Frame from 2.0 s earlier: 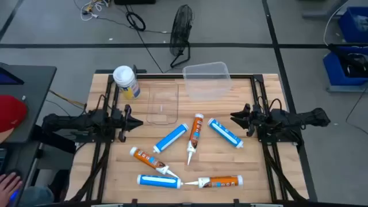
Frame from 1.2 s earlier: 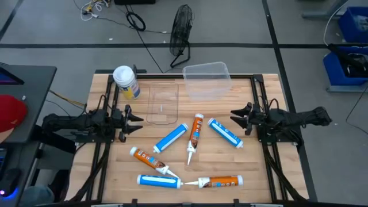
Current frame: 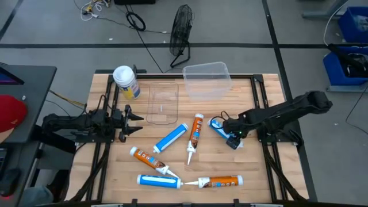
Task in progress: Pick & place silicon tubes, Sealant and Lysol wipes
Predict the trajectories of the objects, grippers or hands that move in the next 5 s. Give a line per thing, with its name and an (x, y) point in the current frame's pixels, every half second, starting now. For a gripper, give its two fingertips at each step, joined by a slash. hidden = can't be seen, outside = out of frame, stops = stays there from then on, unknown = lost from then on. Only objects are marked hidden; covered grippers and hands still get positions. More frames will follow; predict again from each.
blue silicone tube: (225, 133) (225, 135) (223, 136) (221, 133) (220, 129) (198, 115) (190, 114) (187, 114) (186, 114) (183, 114) (179, 113)
robot's left gripper: (144, 119)/(143, 128) (144, 119)/(143, 128) (144, 119)/(143, 128) (142, 117)/(141, 125) (142, 116)/(141, 125) (144, 111)/(146, 120) (150, 104)/(153, 111) (159, 104)/(160, 109) (162, 105)/(162, 108) (162, 101)/(164, 107) (163, 100)/(165, 105)
robot's right gripper: (232, 143)/(237, 136) (232, 145)/(237, 138) (231, 146)/(233, 139) (229, 142)/(232, 135) (230, 139)/(232, 131) (207, 129)/(210, 122) (195, 129)/(198, 124) (193, 128)/(196, 124) (192, 128)/(195, 125) (189, 128)/(192, 126) (184, 128)/(187, 125)

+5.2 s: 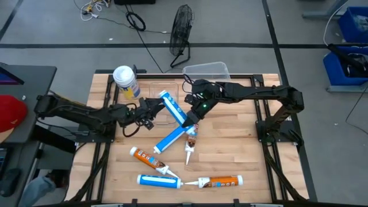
blue silicone tube: (177, 113) (176, 114) (176, 114) (176, 113) (175, 112) (174, 111) (169, 100) (167, 97) stops
robot's left gripper: (165, 100)/(166, 105) (168, 96)/(170, 100) (169, 97)/(170, 100) (168, 96)/(169, 100) (167, 95)/(168, 99) (166, 94)/(169, 100) (165, 92)/(170, 100) (167, 95)/(171, 103) (167, 96)/(172, 104) (169, 98)/(173, 106) (170, 98)/(173, 106)
robot's right gripper: (182, 127)/(185, 125) (181, 129)/(183, 127) (181, 129)/(183, 126) (181, 130)/(183, 128) (183, 122)/(184, 120) (191, 114)/(189, 112) (201, 101)/(201, 91) (184, 100)/(185, 86) (169, 98)/(169, 82) (164, 98)/(164, 80) (164, 97)/(164, 85)

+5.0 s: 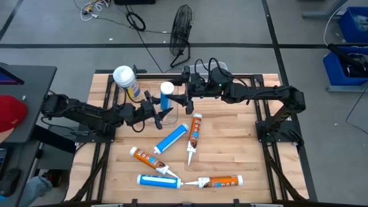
blue silicone tube: (166, 97) (166, 97) (168, 95) (176, 85) (193, 64) (203, 63) (208, 66) (210, 68) (212, 71) stops
robot's right gripper: (164, 97)/(164, 85) (164, 96)/(164, 86) (165, 93)/(166, 84) (171, 78)/(173, 69) (189, 56)/(194, 49) (197, 52)/(203, 46) (206, 57)/(211, 53) (213, 60)/(220, 57) (210, 62)/(216, 59) stops

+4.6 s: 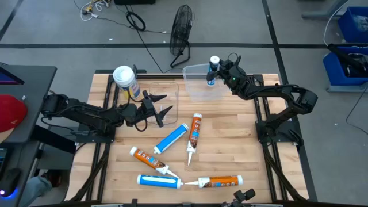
robot's left gripper: (167, 96)/(173, 106) (167, 96)/(173, 106) (167, 96)/(173, 106) (167, 96)/(173, 106) (167, 96)/(173, 106) (167, 96)/(173, 106) (168, 100)/(173, 110) (169, 105)/(173, 115) (169, 106)/(173, 116) stops
robot's right gripper: (210, 62)/(217, 59) (210, 62)/(217, 59) (208, 64)/(214, 61) (207, 64)/(213, 62) (205, 66)/(213, 63) (207, 65)/(217, 61) (211, 76)/(220, 67) (209, 115)/(212, 103) (211, 149)/(213, 136) (210, 178)/(210, 163) (207, 187)/(208, 173)

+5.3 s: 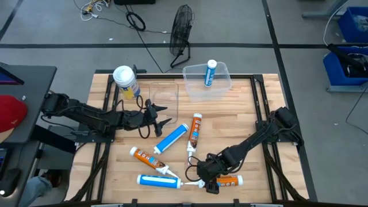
orange sealant tube: (216, 182) (216, 181) (216, 181) (217, 176) (215, 155) (208, 124) (199, 109) (181, 110) (167, 111) (159, 111) (157, 111)
robot's left gripper: (167, 108)/(171, 118) (167, 108)/(171, 118) (167, 108)/(171, 118) (167, 108)/(171, 118) (167, 108)/(171, 118) (168, 109)/(172, 119) (168, 109)/(171, 120) (170, 111)/(172, 123) (161, 105)/(162, 119) stops
robot's right gripper: (206, 187)/(206, 172) (205, 190)/(204, 176) (204, 186)/(204, 177) (204, 183)/(204, 174) (206, 153)/(207, 144) (192, 120)/(196, 112) (190, 104)/(196, 97) (164, 113)/(167, 101) (154, 113)/(156, 101) (148, 114)/(150, 103) (146, 115)/(148, 104)

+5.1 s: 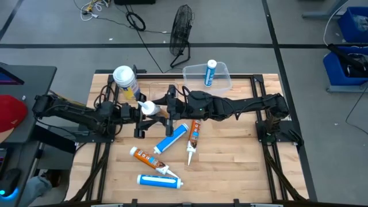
orange sealant tube: (156, 112) (156, 112) (155, 112) (155, 112) (158, 111) (160, 101) (157, 90) (162, 87) (166, 86) stops
robot's left gripper: (160, 108)/(160, 119) (161, 109)/(160, 119) (161, 109)/(161, 121) (161, 110)/(161, 120) (163, 107)/(163, 117) (163, 97)/(165, 106) (157, 87)/(161, 94) (164, 83)/(168, 90) (170, 86)/(173, 92) stops
robot's right gripper: (146, 115)/(148, 103) (147, 114)/(148, 103) (145, 117)/(146, 106) (146, 118)/(146, 105) (162, 115)/(164, 96) (194, 110)/(198, 102) (188, 115)/(188, 115) stops

